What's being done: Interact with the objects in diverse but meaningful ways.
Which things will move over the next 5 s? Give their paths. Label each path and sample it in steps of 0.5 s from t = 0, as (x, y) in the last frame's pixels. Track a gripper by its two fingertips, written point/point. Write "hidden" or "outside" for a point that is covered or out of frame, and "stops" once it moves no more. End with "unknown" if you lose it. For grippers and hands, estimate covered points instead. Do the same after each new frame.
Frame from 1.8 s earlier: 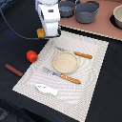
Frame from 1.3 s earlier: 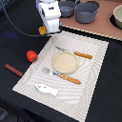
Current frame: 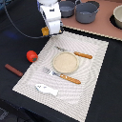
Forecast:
yellow bread loaf: (51, 30) (53, 37) stops
gripper: (51, 33)/(49, 27) (52, 35)/(48, 26) (53, 34)/(48, 24) (48, 33)/(45, 23) (39, 41)/(41, 30) (31, 44)/(41, 34) (26, 47)/(40, 38) (25, 52)/(39, 44) (26, 56)/(40, 47) (27, 59)/(41, 50) (27, 62)/(40, 53)

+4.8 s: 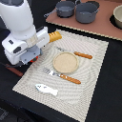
red tomato: (32, 56) (31, 56) (33, 50) (41, 35) (51, 17) (57, 7) (59, 4) (60, 2) (61, 0) (62, 3) (70, 7)
gripper: (27, 61)/(40, 52) (26, 63)/(38, 55) (27, 57)/(36, 52) (39, 35)/(47, 30) (52, 15)/(58, 10) (58, 10)/(61, 5) (60, 6)/(63, 1) (63, 2)/outside (64, 2)/outside (65, 3)/outside (65, 3)/outside

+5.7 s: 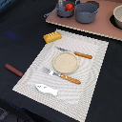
gripper: (62, 3)/outside (57, 13)/(60, 5) (49, 28)/(53, 19) (39, 44)/(45, 34) (25, 53)/(35, 42) (14, 57)/(27, 46) (8, 64)/(22, 52) (7, 67)/(21, 56) (7, 70)/(21, 58) (8, 73)/(21, 62) (7, 74)/(21, 63)

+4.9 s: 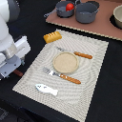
brown sausage: (14, 70) (14, 70) (15, 69) (20, 57) (24, 46) (35, 31) (46, 21) (54, 13) (58, 6) (60, 1) hidden
gripper: (7, 74)/(21, 63) (9, 72)/(20, 64) (13, 69)/(16, 67) (11, 67)/(14, 65) (19, 47)/(22, 44) (33, 31)/(35, 28) (46, 21)/(47, 19) (54, 12)/(54, 10) (58, 5)/(58, 4) (61, 0)/outside outside

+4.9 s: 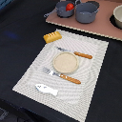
brown sausage: hidden hidden hidden hidden hidden hidden (68, 2) (65, 9) stops
gripper: outside outside outside outside outside outside outside outside outside outside (70, 17)/(66, 8)

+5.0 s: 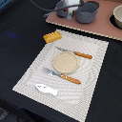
gripper: (70, 17)/(66, 8) (68, 32)/(66, 21) (62, 47)/(63, 34) (54, 62)/(57, 48) (46, 78)/(53, 62) (42, 92)/(50, 74) (42, 93)/(50, 75) (41, 93)/(49, 76) (40, 95)/(47, 77) (39, 95)/(47, 78) (41, 90)/(44, 83)

